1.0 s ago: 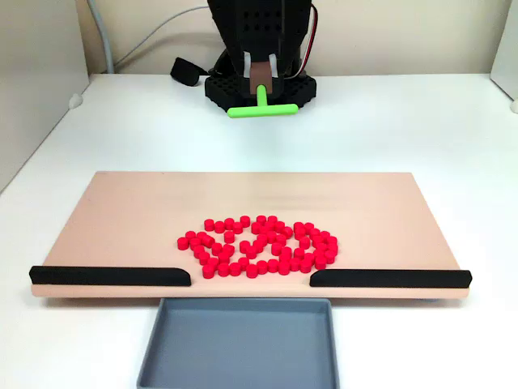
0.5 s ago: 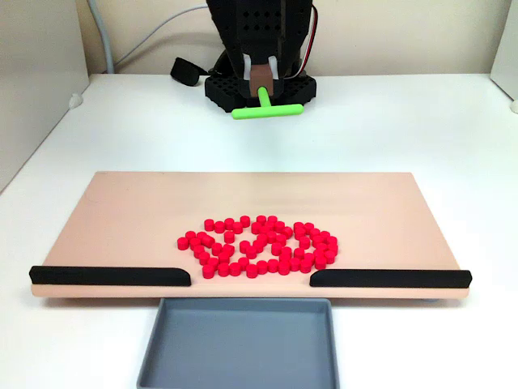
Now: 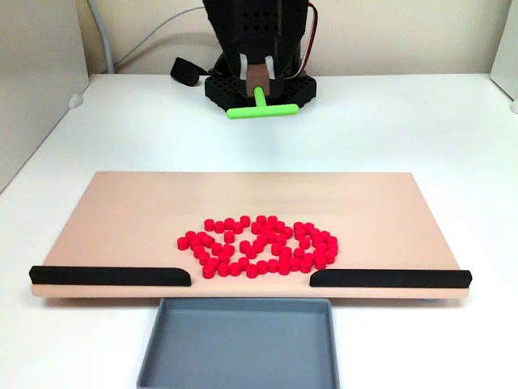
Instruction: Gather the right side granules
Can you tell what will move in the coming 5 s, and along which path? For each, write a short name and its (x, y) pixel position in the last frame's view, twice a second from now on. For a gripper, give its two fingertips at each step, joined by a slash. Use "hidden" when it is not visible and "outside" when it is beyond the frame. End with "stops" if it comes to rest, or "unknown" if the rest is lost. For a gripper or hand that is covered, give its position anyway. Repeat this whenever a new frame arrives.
green T-shaped pusher with brown handle: (261, 94) (261, 94) (253, 98) (245, 102) (218, 107) (170, 115) (146, 136) (129, 165) (117, 197) (118, 218) (126, 225)
gripper: (241, 73)/(255, 73) (241, 73)/(255, 73) (241, 73)/(255, 73) (234, 78)/(247, 78) (176, 92)/(189, 90) (131, 100)/(139, 95) (89, 122)/(97, 117) (85, 153)/(94, 147) (66, 186)/(75, 180) (72, 206)/(81, 199) (84, 219)/(92, 211)

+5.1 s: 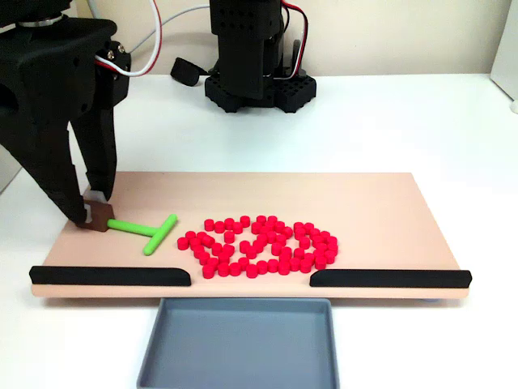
green T-shaped pusher with brown handle: (127, 227) (133, 230) (142, 233) (154, 233) (166, 235) (174, 236) (182, 237) (177, 211) (171, 185) (216, 163) (276, 152)
pile of red granules: (259, 246) (259, 246) (260, 246) (263, 246) (265, 246) (268, 247) stops
gripper: (84, 219)/(92, 211) (91, 224)/(99, 216) (103, 228)/(110, 220) (115, 230)/(122, 222) (128, 233)/(134, 224) (136, 234)/(142, 226) (144, 236)/(149, 227) (122, 225)/(129, 216) (101, 171)/(110, 165) (197, 129)/(211, 128) (264, 122)/(276, 123)

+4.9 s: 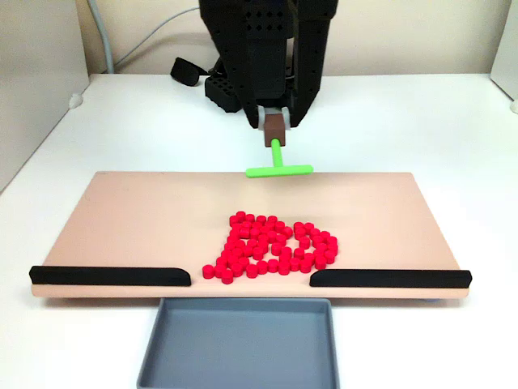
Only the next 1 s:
green T-shaped pusher with brown handle: (278, 149) (270, 164) (263, 162)
gripper: (256, 122)/(268, 123) (255, 137)/(267, 137) (246, 135)/(259, 135)

